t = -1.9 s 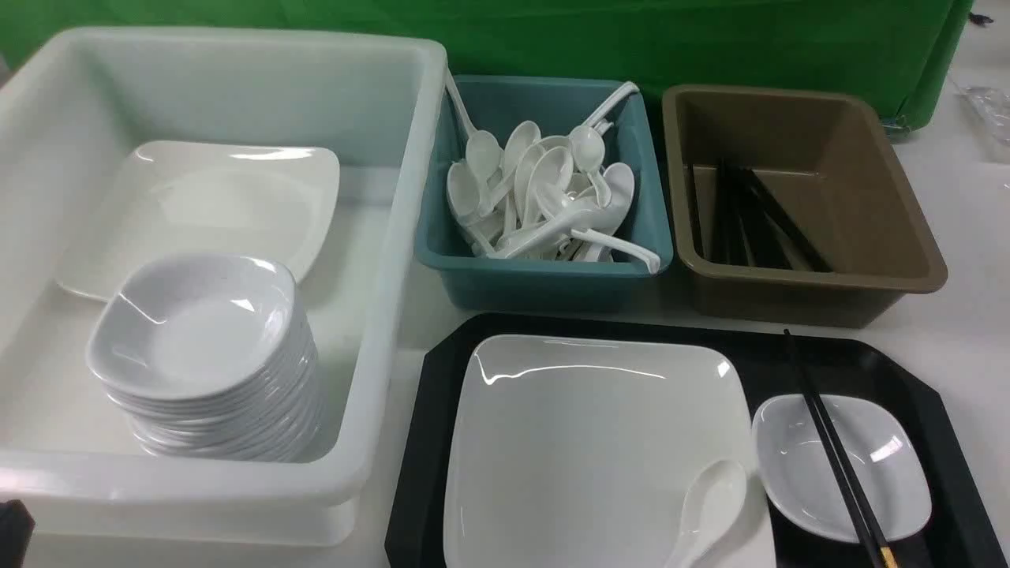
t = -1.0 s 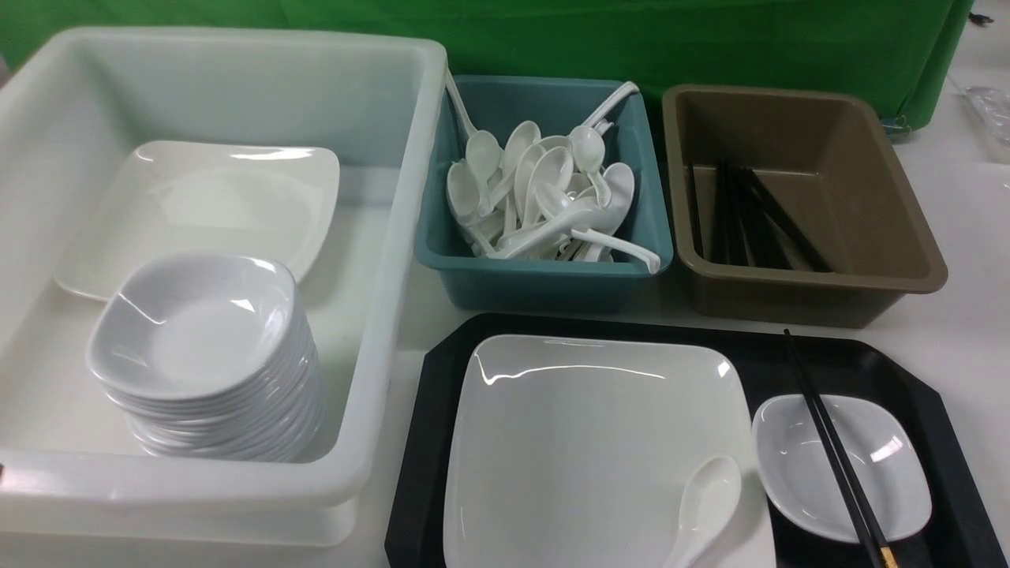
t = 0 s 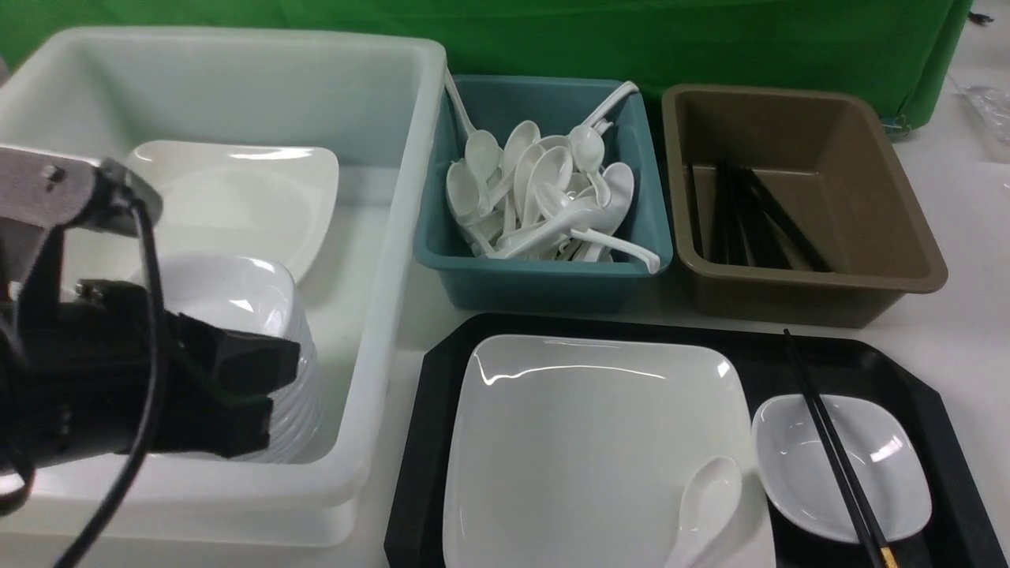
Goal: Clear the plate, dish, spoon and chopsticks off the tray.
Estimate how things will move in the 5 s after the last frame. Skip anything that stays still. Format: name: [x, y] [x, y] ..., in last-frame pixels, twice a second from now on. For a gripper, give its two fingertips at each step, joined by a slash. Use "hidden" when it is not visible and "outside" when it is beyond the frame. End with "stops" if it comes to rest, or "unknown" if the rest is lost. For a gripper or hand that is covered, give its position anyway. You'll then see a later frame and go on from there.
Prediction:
black chopsticks: [840, 454] [840, 454] [840, 454] [840, 454] [840, 454] [832, 429] [786, 303] [753, 224] stops
small white dish: [841, 467] [841, 467] [841, 467] [841, 467] [841, 467] [841, 467] [841, 467] [841, 467] [841, 467] [841, 467] [850, 435]
robot's left gripper: [279, 359]/[282, 360] [321, 375]/[324, 376] [430, 470]/[431, 473] [433, 481]/[434, 484] [432, 490]/[434, 494] [442, 414]/[444, 417] [440, 325]/[442, 328] [432, 348]/[434, 351] [390, 334]/[392, 337] [395, 356]/[396, 359] [395, 358]/[397, 362]
robot's right gripper: outside outside [955, 505]/[1000, 503] [816, 492]/[873, 483] [817, 497]/[851, 490] [814, 448]/[828, 442] [787, 92]/[803, 92] [805, 138]/[840, 131] [813, 539]/[845, 485] [817, 553]/[846, 488] [818, 506]/[824, 489]

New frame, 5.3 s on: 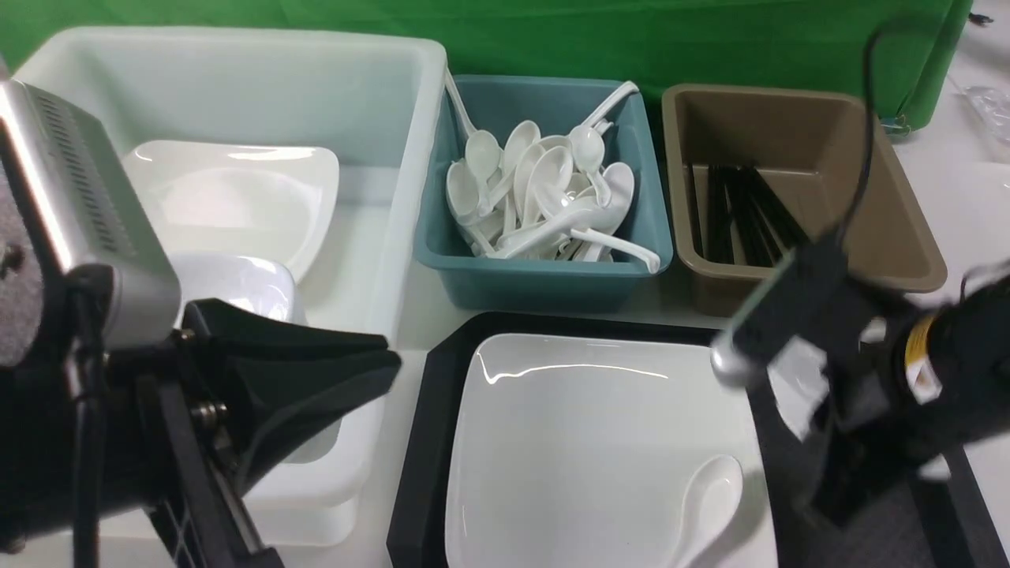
small white dish: [858, 404] [442, 354] [191, 322] stops
white soup spoon: [704, 516] [704, 516] [704, 516] [704, 516] [704, 516] [704, 516] [704, 516] [704, 516] [619, 148] [589, 106] [581, 148]
robot's left gripper: [367, 360]/[369, 363] outside outside outside [186, 471]/[188, 473] [541, 541]/[543, 543] [655, 564]/outside [655, 566]/outside [620, 137]/[626, 140] [510, 111]/[556, 134] [487, 484]/[486, 495]
robot's right gripper: [800, 418]/[805, 411] [328, 289]/[329, 279] [213, 346]/[211, 337] [255, 372]/[244, 296] [570, 288]/[576, 275] [967, 506]/[976, 495] outside outside outside outside outside

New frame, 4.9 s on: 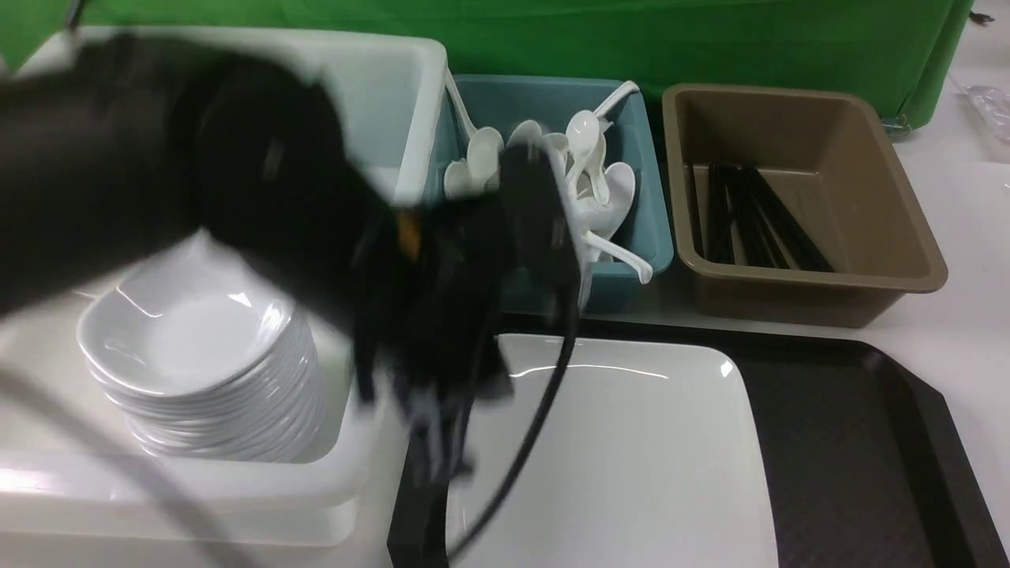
white square plate: [608, 461] [608, 461] [608, 461] [608, 457] [599, 459] [579, 469] [607, 369] [445, 245] [194, 167] [186, 170] [188, 191]
robot's left gripper: [497, 379]/[498, 382] [505, 554]/outside [479, 537]/outside [486, 550]/outside outside [481, 555]/[480, 559] [479, 470]/[478, 478] [341, 204]/[342, 211] [199, 190]/[201, 195] [221, 175]/[222, 179] [232, 187]/[238, 199]
robot's right gripper: outside outside outside outside outside outside outside [998, 370]/[1001, 368] [903, 385]/[906, 382] [894, 406]/[896, 403] [893, 441]/[895, 437]

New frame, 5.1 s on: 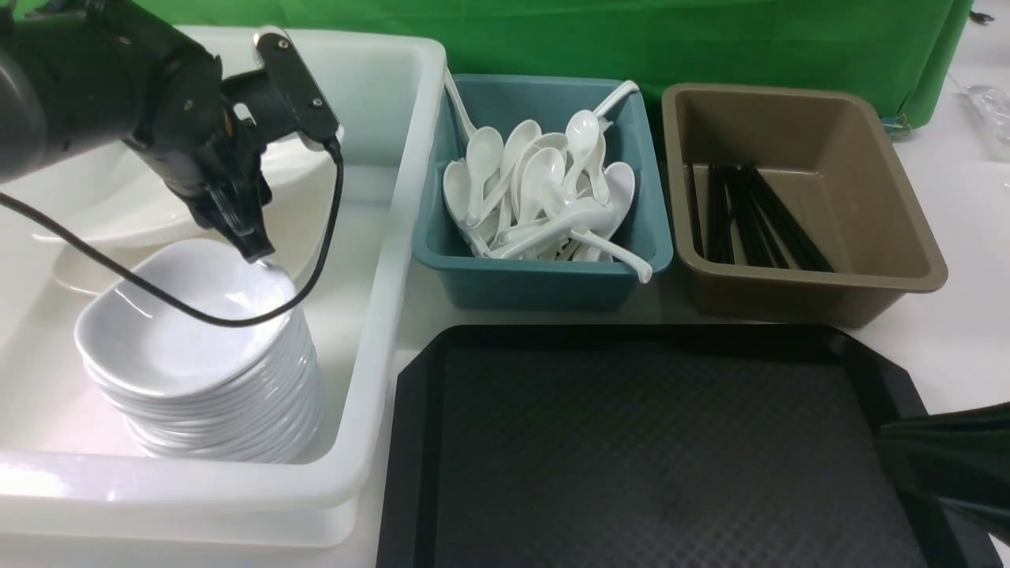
robot's left gripper: [232, 185]/[242, 204] [233, 184]/[262, 229] [297, 58]/[304, 62] [79, 292]/[81, 293] [170, 499]/[171, 500] [178, 535]/[179, 537] [177, 536]/[178, 537] [177, 536]/[178, 537] [62, 465]/[63, 466] [31, 518]/[33, 518] [31, 519]/[33, 518]
robot's right gripper: [889, 447]/[892, 444] [889, 489]/[891, 485] [893, 495]/[896, 491] [888, 488]/[893, 481] [898, 468]/[907, 459] outside outside outside outside stops

